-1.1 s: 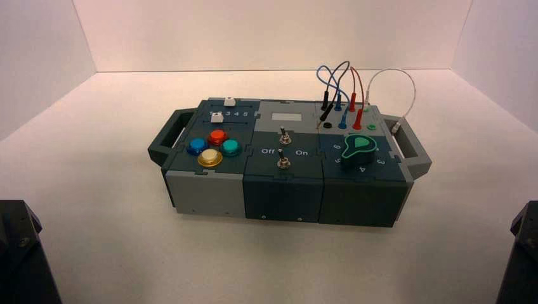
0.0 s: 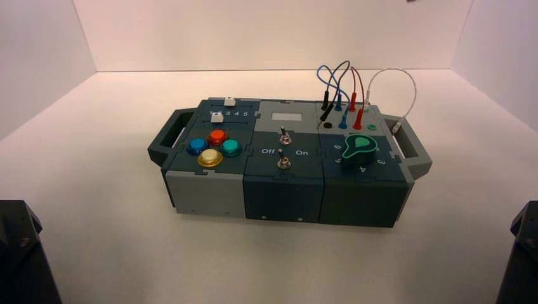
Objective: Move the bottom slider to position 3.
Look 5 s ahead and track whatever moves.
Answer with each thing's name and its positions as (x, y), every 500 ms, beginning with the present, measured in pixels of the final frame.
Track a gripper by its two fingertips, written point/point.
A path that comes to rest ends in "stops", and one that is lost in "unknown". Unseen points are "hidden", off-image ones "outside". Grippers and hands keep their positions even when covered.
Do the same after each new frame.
robot's left gripper: outside (105, 6)/(105, 6) (135, 41)/(135, 41) (158, 84)/(158, 84) (179, 92)/(180, 92) (196, 108)/(196, 108) (204, 110)/(204, 110) (209, 114)/(209, 114) (213, 115)/(213, 115) (217, 117)/(217, 117) (218, 118)/(218, 118)
robot's right gripper: outside (390, 32)/(391, 32) (377, 34)/(377, 34) (362, 45)/(362, 45) (359, 49)/(359, 49) stops

